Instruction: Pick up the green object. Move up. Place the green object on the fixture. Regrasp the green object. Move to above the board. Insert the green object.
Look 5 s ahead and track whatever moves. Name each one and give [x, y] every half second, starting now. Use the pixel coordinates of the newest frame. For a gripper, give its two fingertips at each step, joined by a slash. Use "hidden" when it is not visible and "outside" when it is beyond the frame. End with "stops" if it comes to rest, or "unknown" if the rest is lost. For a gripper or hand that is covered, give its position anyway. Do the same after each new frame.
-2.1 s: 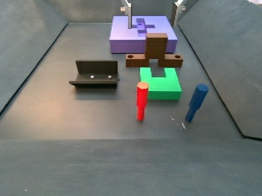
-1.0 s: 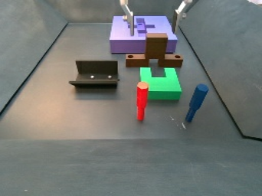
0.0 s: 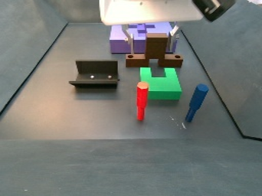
green U-shaped block: [160, 85] [160, 85] [160, 85] [160, 85] [160, 85] [160, 84] [162, 84] [159, 81] [149, 70] [140, 59] [128, 49]
gripper: [132, 52]/[166, 50] [130, 61]/[161, 61] [129, 70]/[157, 70] [129, 75]/[156, 76] [137, 76]/[149, 76] [137, 75]/[149, 75] [138, 75]/[151, 75] [138, 77]/[151, 77] [140, 63]/[153, 63] [122, 50]/[136, 51] [106, 33]/[121, 35]

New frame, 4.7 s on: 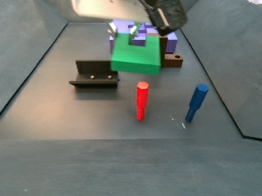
green U-shaped block: [136, 55] [123, 44] [111, 40] [106, 53] [101, 58] [98, 62] [97, 65] stops
gripper: [115, 43]/[129, 45] [103, 29]/[117, 31] [92, 21]/[107, 23] [87, 35]/[101, 38] [83, 41]/[96, 42] [78, 48]/[91, 50] [68, 48]/[98, 51] [61, 33]/[92, 37] [56, 32]/[88, 36] [54, 33]/[86, 36] [53, 33]/[87, 36]

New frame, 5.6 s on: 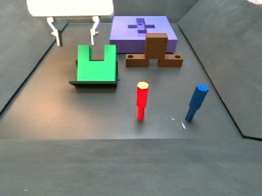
gripper: [61, 45]/[91, 45] [67, 51]/[96, 49] [69, 54]/[98, 51] [69, 56]/[98, 53] [68, 57]/[97, 55] [75, 56]/[88, 55] [75, 55]/[88, 54] [77, 53]/[90, 51] [73, 50]/[87, 49] outside outside

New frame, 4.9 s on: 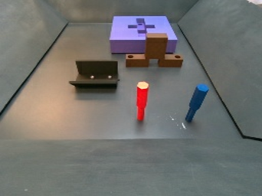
green U-shaped block: hidden hidden hidden hidden hidden hidden [142, 0] [142, 9] [142, 14] [143, 16] [143, 17]
gripper: outside outside outside outside outside outside outside [125, 1]/[135, 1] [126, 5]/[136, 5] [125, 6]/[135, 6] [127, 10]/[137, 10]

